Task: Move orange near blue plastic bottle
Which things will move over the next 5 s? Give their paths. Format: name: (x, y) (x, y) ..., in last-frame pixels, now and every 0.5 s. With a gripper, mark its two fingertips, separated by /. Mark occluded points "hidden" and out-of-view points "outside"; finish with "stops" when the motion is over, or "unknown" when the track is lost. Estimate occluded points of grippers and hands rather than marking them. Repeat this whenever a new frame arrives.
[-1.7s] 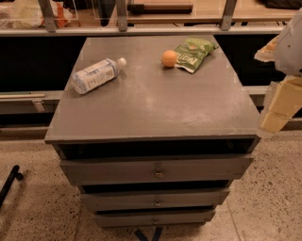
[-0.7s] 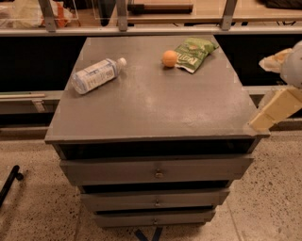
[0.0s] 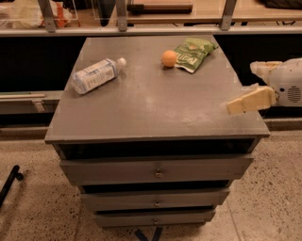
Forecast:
robot gripper: (224, 108)/(252, 67) (204, 90)/(236, 54) (185, 71)/(221, 41) (169, 60)/(207, 33) (169, 72)/(200, 48) (169, 74)/(200, 50) (167, 74)/(195, 50) (164, 73)/(189, 49) (163, 70)/(187, 46) (163, 69)/(187, 44) (162, 67)/(180, 48)

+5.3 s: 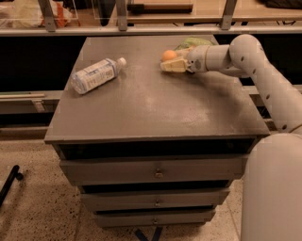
orange: (169, 59) (168, 57) (166, 53) (151, 63) (135, 72) (128, 73) (125, 75) stops
robot gripper: (162, 66)/(173, 53) (162, 63)/(169, 54) (159, 60)/(168, 50) (144, 70)/(152, 60) (128, 80)/(137, 69) (120, 81)/(130, 70) (118, 82)/(127, 71) (117, 81)/(127, 71) (118, 80)/(128, 70) (116, 85)/(135, 67) (120, 84)/(145, 64)

